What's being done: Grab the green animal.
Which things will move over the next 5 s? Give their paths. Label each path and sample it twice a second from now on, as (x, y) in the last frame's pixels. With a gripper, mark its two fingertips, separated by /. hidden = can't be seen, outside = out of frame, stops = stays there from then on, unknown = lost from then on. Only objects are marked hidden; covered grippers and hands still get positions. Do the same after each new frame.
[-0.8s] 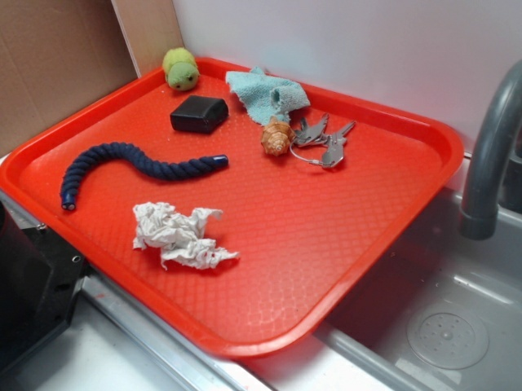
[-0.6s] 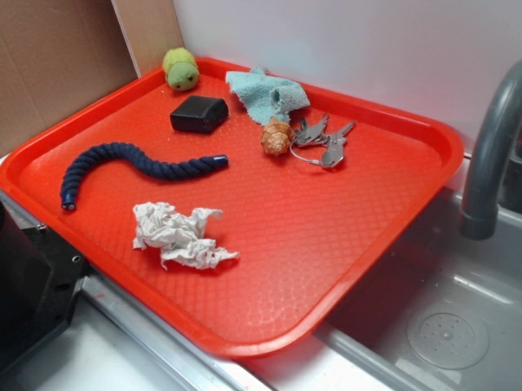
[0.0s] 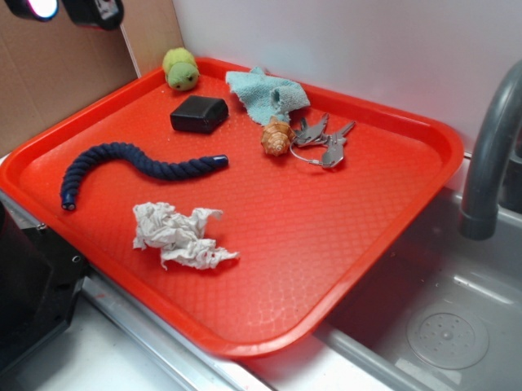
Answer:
green plush animal: (180, 69) (180, 69) (180, 69) (180, 69) (180, 69) (180, 69) (180, 69) (180, 69) (180, 69) (153, 48) (123, 32)
robot's right gripper: (59, 22)/(110, 26) (63, 29)/(117, 31) (74, 34)/(131, 33) (107, 59)/(163, 50) (104, 59)/(161, 49) (120, 61)/(174, 52) (142, 79)/(192, 72) (160, 82)/(208, 76) (172, 85)/(207, 80) (146, 72)/(181, 68) (116, 59)/(155, 47)

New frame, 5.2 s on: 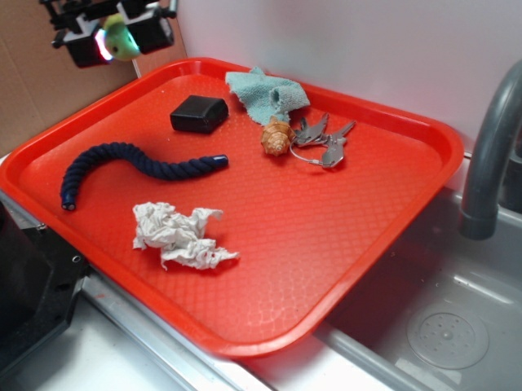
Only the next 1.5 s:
green plush animal: (120, 37) (150, 34) (86, 19) (49, 2)
robot's right gripper: (123, 64)/(163, 53) (163, 48)/(204, 51) (93, 42)/(136, 39) (39, 14)/(85, 8)

